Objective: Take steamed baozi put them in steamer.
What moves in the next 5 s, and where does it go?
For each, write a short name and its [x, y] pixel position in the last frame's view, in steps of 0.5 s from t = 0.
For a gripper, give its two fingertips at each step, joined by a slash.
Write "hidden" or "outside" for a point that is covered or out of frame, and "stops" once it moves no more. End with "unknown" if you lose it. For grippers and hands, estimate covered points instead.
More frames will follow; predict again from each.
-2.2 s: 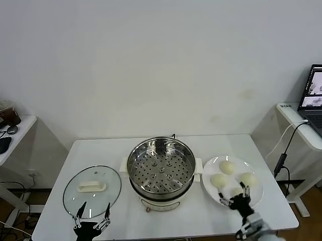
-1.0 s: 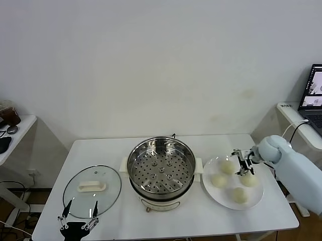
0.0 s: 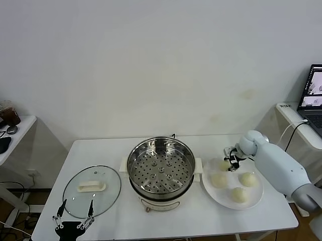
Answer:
white steamed baozi: [226, 166] [203, 153] [180, 140] [169, 138] [165, 145] [160, 152] stops
robot's left gripper: [66, 200]/[91, 200] [67, 197]/[93, 198] [64, 194]/[89, 195] [61, 195]/[87, 195] [60, 195]/[86, 195] [59, 194]/[85, 194] [56, 189]/[82, 189] [55, 188]/[81, 188] [53, 189]/[80, 189] [52, 190]/[78, 189] [50, 190]/[77, 189]
robot's right gripper: [224, 163]/[227, 171] [222, 149]/[225, 158] [184, 124]/[190, 133] [159, 149]/[169, 154] [155, 154]/[166, 157] [152, 149]/[169, 154] [167, 130]/[182, 144] [206, 145]/[216, 162] [217, 163]/[225, 180] [216, 170]/[223, 187] [215, 174]/[220, 185]

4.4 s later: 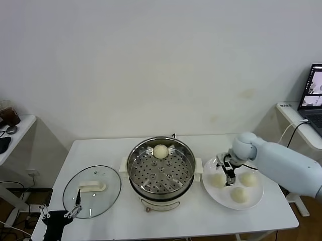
white steamed baozi: [219, 181] [220, 178] [221, 175] [193, 165] [164, 156] [152, 160] [146, 166] stops
robot's left gripper: [52, 190]/[78, 190] [50, 190]/[77, 190] [50, 188]/[77, 188] [54, 184]/[80, 184] [52, 182]/[78, 182] [49, 183]/[76, 182] [49, 182]/[76, 182] [49, 181]/[76, 180] [51, 180]/[77, 180] [51, 182]/[77, 183] [48, 184]/[75, 184]
robot's right gripper: [217, 170]/[224, 186] [215, 174]/[220, 185] [218, 169]/[223, 179] [204, 135]/[208, 147] [162, 146]/[166, 159] [148, 158]/[150, 170] [144, 158]/[146, 173] [150, 148]/[154, 166] [198, 143]/[208, 161] [232, 168]/[242, 186] [239, 182]/[248, 200]

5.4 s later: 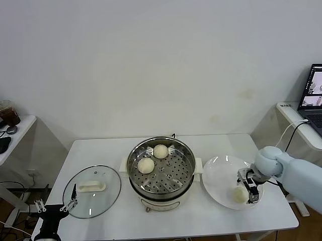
white steamed baozi: [240, 195] [240, 193] [215, 184] [191, 174] [167, 165] [165, 169] [164, 173] [164, 176] stops
robot's left gripper: [48, 184]/[74, 184] [46, 184]/[73, 184] [47, 182]/[74, 181] [46, 180]/[73, 180] [40, 182]/[68, 181] [38, 182]/[66, 181] [38, 183]/[66, 182] [41, 180]/[69, 179] [47, 178]/[73, 178] [45, 180]/[72, 180] [44, 181]/[71, 181]
robot's right gripper: [237, 185]/[246, 203] [235, 189]/[239, 199] [235, 174]/[239, 183] [199, 142]/[205, 151] [162, 163]/[172, 169] [156, 174]/[168, 177] [154, 175]/[173, 177] [168, 148]/[186, 159] [219, 146]/[229, 164] [245, 162]/[254, 179] [247, 170]/[255, 187]

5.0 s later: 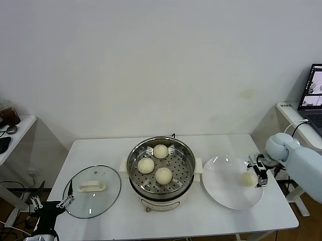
white steamed baozi: [249, 179] [249, 179] [247, 172] [207, 138] [183, 155] [178, 160] stops
robot's left gripper: [44, 181]/[71, 181] [43, 182]/[69, 181] [43, 180]/[70, 179] [48, 177]/[74, 177] [42, 178]/[69, 177] [41, 178]/[68, 177] [40, 178]/[68, 177] [40, 178]/[67, 177] [40, 178]/[67, 177] [45, 176]/[72, 175] [42, 174]/[69, 178]
robot's right gripper: [247, 170]/[255, 187] [245, 173]/[250, 185] [245, 169]/[249, 178] [208, 134]/[211, 144] [180, 149]/[182, 160] [180, 159]/[182, 169] [177, 157]/[178, 167] [176, 150]/[178, 168] [172, 137]/[170, 157] [184, 125]/[172, 142] [242, 137]/[220, 145]

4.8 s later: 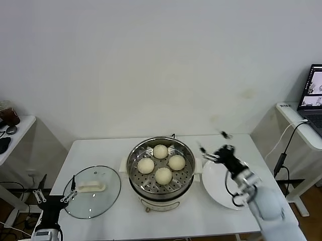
glass lid with white handle: [92, 192] [92, 192] [92, 192] [92, 192] [90, 191] [84, 187] [80, 179] [103, 165] [126, 163] [149, 163] [159, 163]
robot's left gripper: [46, 175]/[73, 175] [54, 177]/[72, 186] [79, 179]/[83, 190] [88, 175]/[89, 185] [89, 171]/[90, 178] [86, 172]/[86, 173] [69, 161]/[70, 162] [89, 144]/[90, 146] [125, 139]/[125, 141] [147, 141]/[148, 142] [155, 144]/[155, 146]
robot's right gripper: [214, 125]/[196, 138] [263, 158]/[240, 162] [269, 176]/[246, 179] [268, 181]/[246, 183] [265, 182]/[242, 184] [262, 182]/[239, 184] [259, 182]/[237, 185] [253, 186]/[232, 190] [249, 187]/[228, 191] stops

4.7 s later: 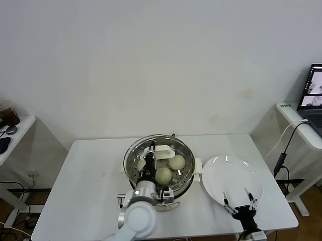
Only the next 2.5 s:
robot's left gripper: [153, 142]/[153, 144] [156, 145]/[157, 146] [157, 146]/[158, 147] [157, 145]/[157, 149] [151, 147]/[159, 160] [107, 173]/[132, 180]
robot's right gripper: [247, 188]/[227, 191] [247, 189]/[227, 192] [247, 189]/[227, 193] [247, 189]/[226, 193] [248, 189]/[227, 194] [240, 191]/[220, 197]

